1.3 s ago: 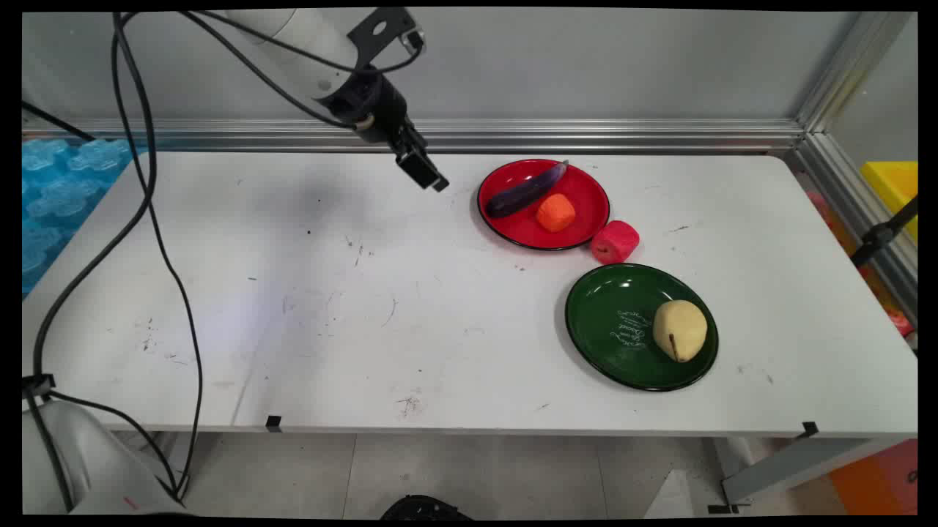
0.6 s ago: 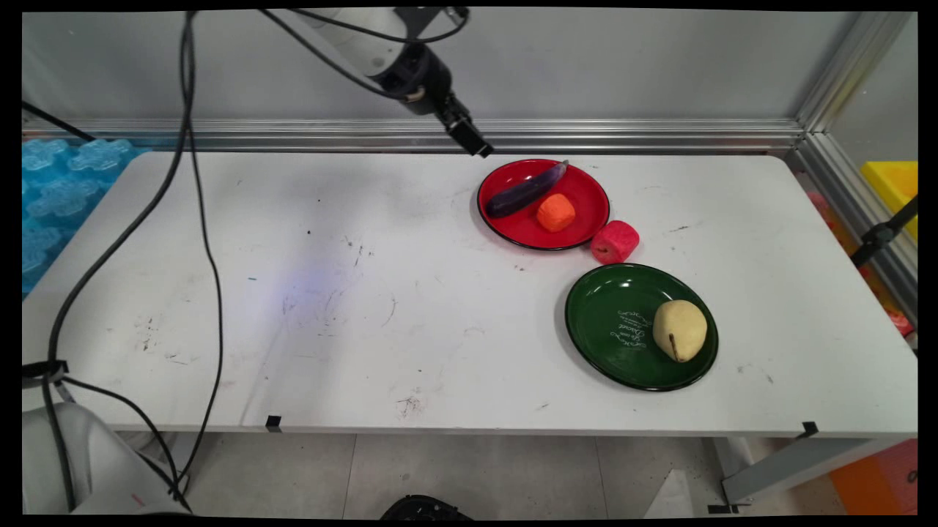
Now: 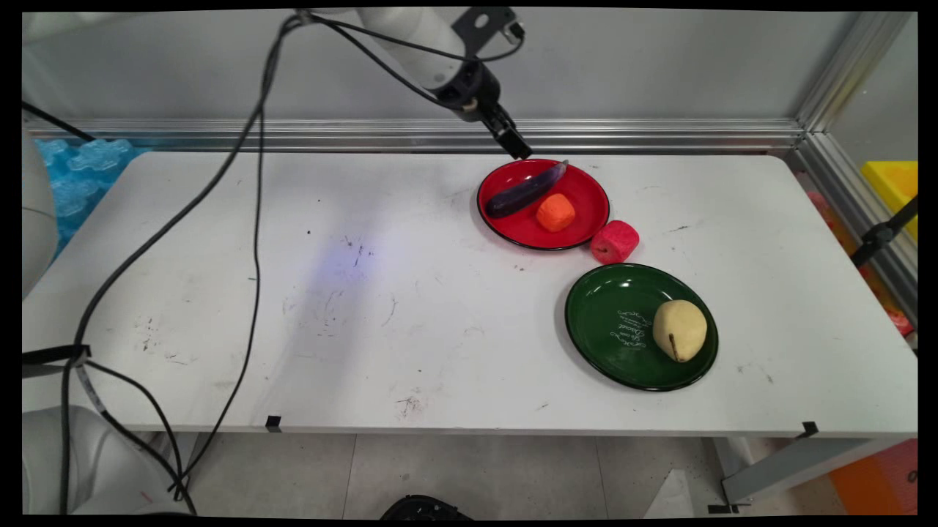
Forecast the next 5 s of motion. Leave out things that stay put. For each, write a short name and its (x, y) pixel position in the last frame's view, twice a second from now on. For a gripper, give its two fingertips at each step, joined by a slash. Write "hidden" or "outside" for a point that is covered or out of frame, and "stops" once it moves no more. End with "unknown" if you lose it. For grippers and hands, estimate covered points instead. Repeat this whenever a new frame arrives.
purple eggplant: (525, 192) (525, 192) (525, 192) (525, 190) (527, 181) (527, 166) (516, 171) (493, 210) (471, 249) (475, 298) (479, 346)
robot gripper: (522, 160)/(529, 151) (529, 173)/(532, 161) (535, 187)/(535, 172) (540, 195)/(537, 179) (538, 184)/(536, 171) (537, 169)/(537, 157) (525, 175)/(527, 162) (500, 219)/(503, 201) (475, 262)/(479, 240) (478, 312)/(481, 290) (482, 362)/(483, 339)

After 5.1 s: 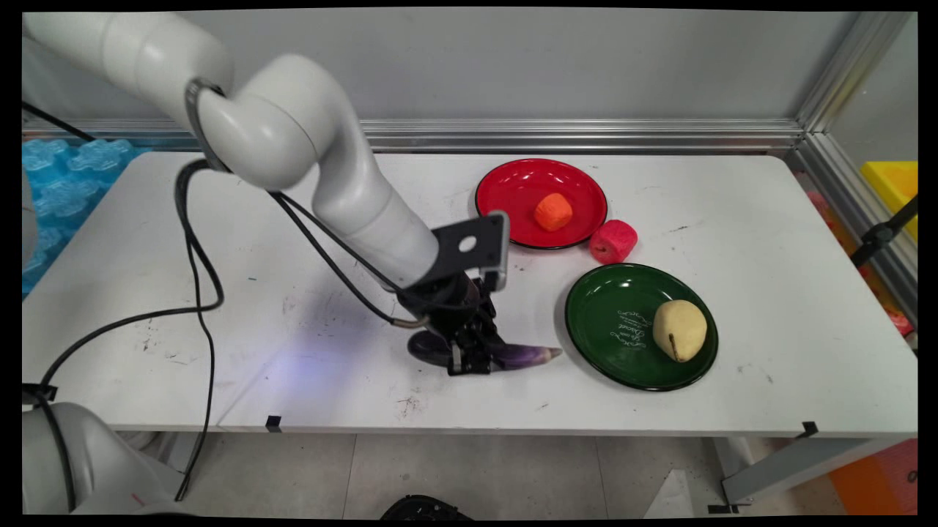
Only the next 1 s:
purple eggplant: (479, 353) (493, 368) (496, 377)
robot gripper: (482, 369)/(484, 346) (496, 385)/(497, 361) (503, 406)/(507, 351)

